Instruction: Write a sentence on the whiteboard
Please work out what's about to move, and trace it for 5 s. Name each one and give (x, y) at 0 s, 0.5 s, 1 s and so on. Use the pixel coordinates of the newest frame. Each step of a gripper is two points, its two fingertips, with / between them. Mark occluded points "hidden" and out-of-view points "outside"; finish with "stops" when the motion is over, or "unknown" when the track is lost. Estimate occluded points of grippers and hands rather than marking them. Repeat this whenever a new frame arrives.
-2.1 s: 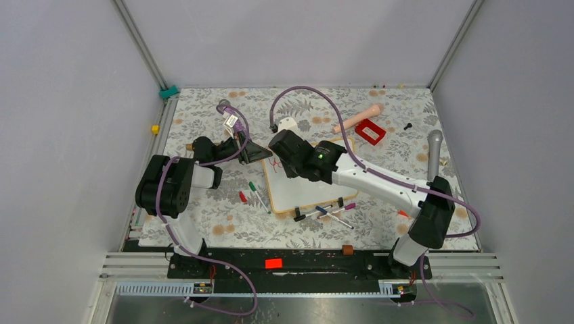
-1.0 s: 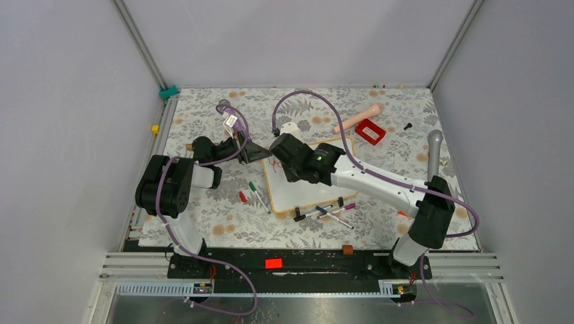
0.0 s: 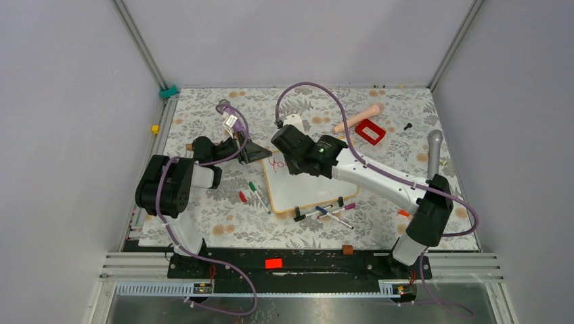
robot's right gripper: (295, 163)/(297, 163) (297, 169)/(299, 168) (299, 163)/(301, 162) (305, 159)/(308, 158) (312, 159)/(314, 159) (314, 162)/(317, 161) (314, 162)/(316, 161) (311, 163)/(313, 162) stops

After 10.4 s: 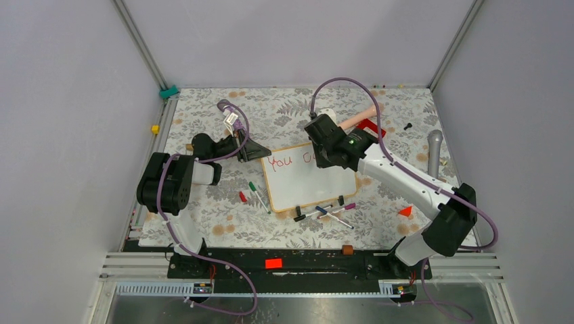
robot's right gripper: (322, 159)/(324, 159) (322, 159)/(324, 158) (326, 164)/(328, 164) (327, 157)/(329, 157) (330, 154)/(332, 153) (329, 154)/(331, 154) (329, 160)/(331, 160) (328, 158)/(330, 157) (331, 154)/(333, 153) (333, 160)/(335, 159) (334, 157)/(336, 157)

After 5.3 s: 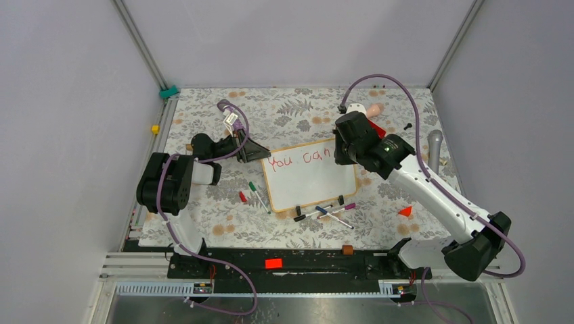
robot's left gripper: (270, 151)/(270, 153) (268, 147)/(268, 150) (264, 167)/(265, 170) (254, 170)/(256, 173) (252, 174)/(255, 174) (254, 175)/(257, 178) (260, 177)/(262, 181) (261, 175)/(263, 180) (264, 179)/(265, 184) stops
robot's right gripper: (337, 154)/(339, 154) (339, 152)/(341, 152) (340, 155)/(342, 154) (335, 152)/(337, 151) (330, 143)/(332, 143) (337, 149)/(339, 149) (338, 148)/(340, 147) (337, 148)/(340, 148) (334, 152)/(337, 152) stops

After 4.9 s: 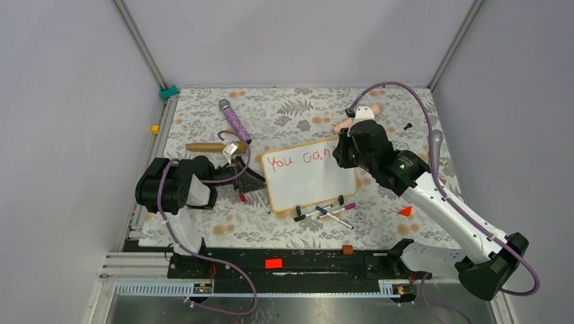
robot's right gripper: (335, 152)/(337, 152) (333, 154)/(335, 153) (323, 153)/(325, 153) (313, 157)/(316, 157) (315, 159)/(317, 158) (314, 160)/(316, 160) (313, 160)/(315, 159) (316, 158)/(318, 157) (311, 165)/(313, 163) stops

